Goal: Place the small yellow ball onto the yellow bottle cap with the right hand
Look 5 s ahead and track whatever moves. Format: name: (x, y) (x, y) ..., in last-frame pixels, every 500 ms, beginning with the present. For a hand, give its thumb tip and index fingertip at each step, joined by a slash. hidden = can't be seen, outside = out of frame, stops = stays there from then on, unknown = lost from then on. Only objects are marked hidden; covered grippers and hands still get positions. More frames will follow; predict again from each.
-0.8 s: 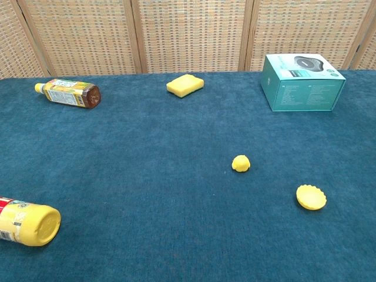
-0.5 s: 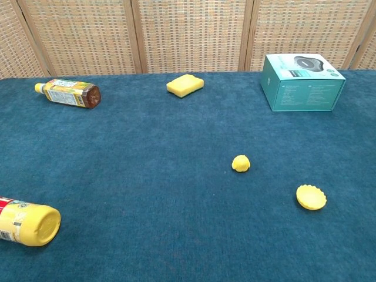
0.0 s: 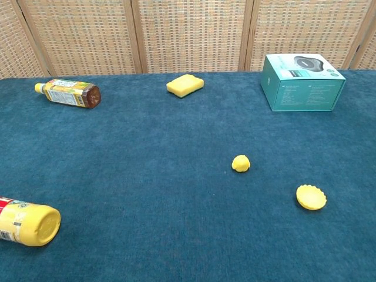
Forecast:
small yellow chick toy ball: (241, 163) (241, 163) (241, 163) (241, 163) (241, 163) (241, 163) (241, 163) (241, 164) (244, 169) (256, 155) (310, 164)
right robot hand: outside outside (375, 150)/(355, 116) (312, 171)/(296, 138) (272, 170)/(260, 141) (249, 174)/(239, 147) (242, 176)/(233, 151) (241, 177)/(236, 158) (242, 180)/(238, 163) (254, 166)/(250, 149) (307, 176)/(301, 157)

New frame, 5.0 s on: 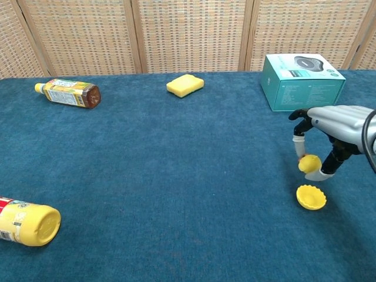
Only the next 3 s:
small yellow chick toy ball: (310, 164) (322, 179) (319, 188) (312, 194) stops
right robot hand: (307, 176)/(301, 157) (320, 192)/(313, 171) (317, 201)/(310, 179) (322, 205)/(311, 180) (343, 154)/(347, 122) (361, 113)/(375, 75) outside

